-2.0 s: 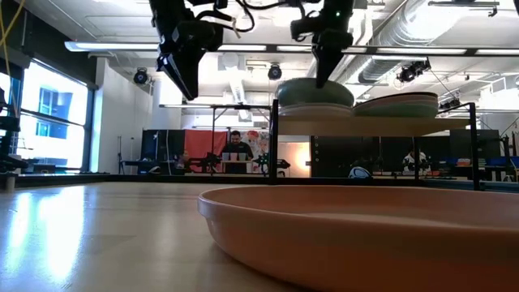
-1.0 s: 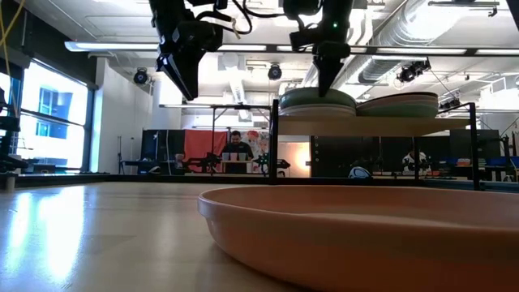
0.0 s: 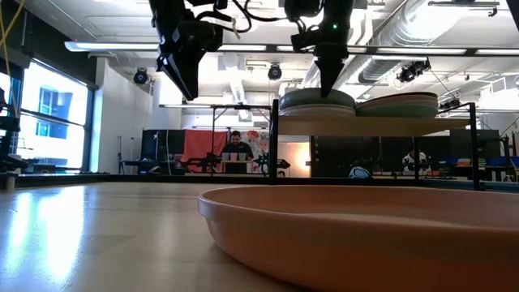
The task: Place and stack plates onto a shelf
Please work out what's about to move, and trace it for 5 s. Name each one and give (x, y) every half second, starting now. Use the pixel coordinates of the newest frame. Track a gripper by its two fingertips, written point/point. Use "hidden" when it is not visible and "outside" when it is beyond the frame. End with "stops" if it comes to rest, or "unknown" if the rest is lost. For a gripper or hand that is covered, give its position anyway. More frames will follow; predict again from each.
robot's left gripper: (192, 100)/(195, 98) (192, 100)/(195, 98) (191, 98)/(194, 94) (191, 89)/(197, 84) (206, 72)/(212, 63) (222, 121)/(230, 112) (243, 159)/(252, 150) (257, 157)/(267, 149) (261, 157)/(272, 148) (262, 197)/(273, 190) (257, 219)/(268, 215)
robot's right gripper: (324, 97)/(324, 97) (323, 89)/(324, 89) (325, 55)/(329, 61) (334, 30)/(341, 39) outside outside outside outside stops

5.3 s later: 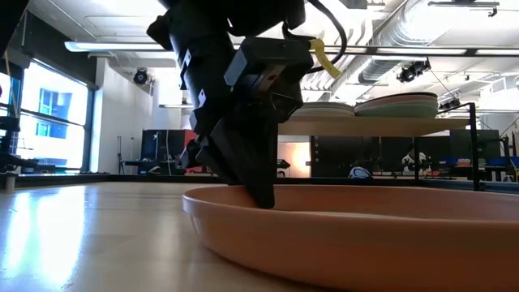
orange plate: (370, 233) (317, 166) (290, 98) (275, 63) (278, 55) (284, 57) (292, 64) (300, 73) (304, 79) (312, 84) (315, 95)
robot's left gripper: (257, 217)/(262, 215) (250, 176)/(250, 176) (246, 119)/(246, 119) (243, 80)/(243, 80) (245, 67)/(245, 67) (250, 64)/(251, 63) (251, 63)/(252, 62) (249, 62)/(255, 57) (243, 50)/(248, 44) (242, 52)/(247, 46) (240, 54)/(245, 49)
robot's right gripper: outside outside outside (325, 23)/(332, 30) (319, 45)/(325, 49) (319, 52)/(320, 53) (319, 57)/(319, 57) (321, 62)/(321, 62) (324, 74)/(324, 74) (336, 81)/(336, 81) (339, 95)/(339, 95)

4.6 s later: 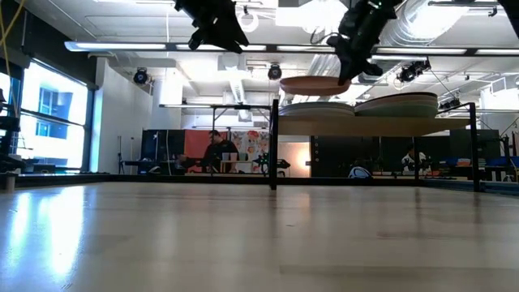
orange plate: (315, 86) (315, 97) stops
robot's left gripper: (242, 52)/(247, 46) (239, 55)/(244, 50) (238, 57)/(243, 51) (237, 57)/(242, 52) (234, 61)/(239, 56) (234, 61)/(239, 56) (234, 61)/(239, 56) (221, 48)/(225, 41) (203, 49)/(204, 40) (171, 71)/(168, 60) (145, 66)/(137, 55)
robot's right gripper: (338, 84)/(338, 84) (339, 97)/(339, 97) stops

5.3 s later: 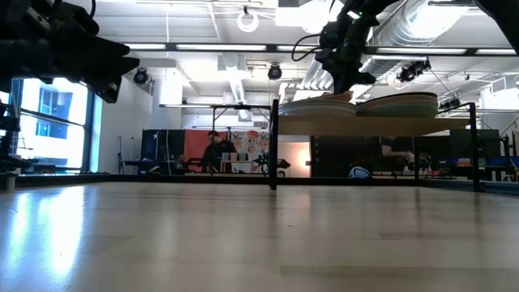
robot's left gripper: (138, 61)/(129, 51) (137, 68)/(129, 56) (135, 85)/(130, 72) stops
robot's right gripper: (336, 100)/(336, 100) (336, 100)/(336, 100) (338, 100)/(338, 100) (338, 100)/(338, 100) (338, 100)/(338, 100) (338, 100)/(338, 100) (334, 97)/(339, 100) (333, 94)/(339, 98) (337, 110)/(343, 112) (330, 105)/(336, 107) (309, 78)/(314, 82)

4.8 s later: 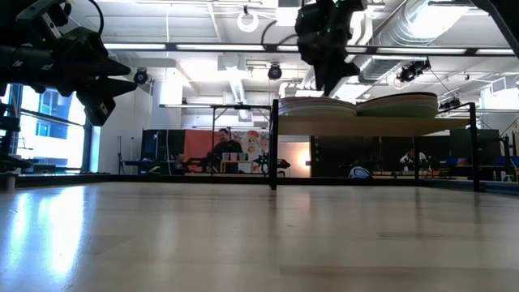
robot's left gripper: (135, 85)/(129, 73) (135, 86)/(129, 73) (136, 85)/(129, 74) (135, 77)/(127, 65) (131, 53)/(121, 40) (132, 40)/(121, 27) (132, 41)/(121, 30) (132, 42)/(121, 31) (133, 43)/(122, 32) (131, 81)/(122, 72) (131, 82)/(121, 74)
robot's right gripper: (321, 93)/(326, 96) (295, 48)/(298, 55) outside outside outside outside (414, 15)/(408, 25) (429, 59)/(421, 68) (460, 51)/(444, 63) (469, 51)/(451, 64) (469, 51)/(451, 64)

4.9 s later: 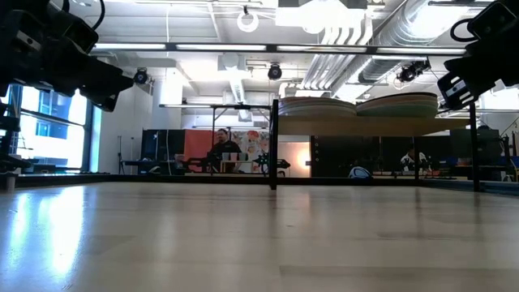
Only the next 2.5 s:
robot's left gripper: (131, 82)/(121, 74) (131, 82)/(121, 74) (130, 81)/(120, 73) (124, 49)/(113, 39) stops

